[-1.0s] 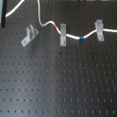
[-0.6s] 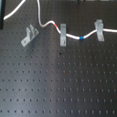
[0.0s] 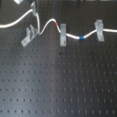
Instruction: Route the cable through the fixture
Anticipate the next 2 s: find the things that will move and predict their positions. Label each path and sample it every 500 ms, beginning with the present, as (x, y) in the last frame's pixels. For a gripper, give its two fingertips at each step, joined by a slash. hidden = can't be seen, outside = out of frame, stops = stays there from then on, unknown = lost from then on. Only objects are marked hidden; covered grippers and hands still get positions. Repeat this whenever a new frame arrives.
white cable with colored tape: (50, 20) (51, 20) (51, 21) (52, 21) (53, 23)
robot gripper: (35, 16)/(37, 15) (32, 21)/(34, 20) (29, 24)/(32, 23) (27, 25)/(30, 25) (25, 25)/(28, 24)

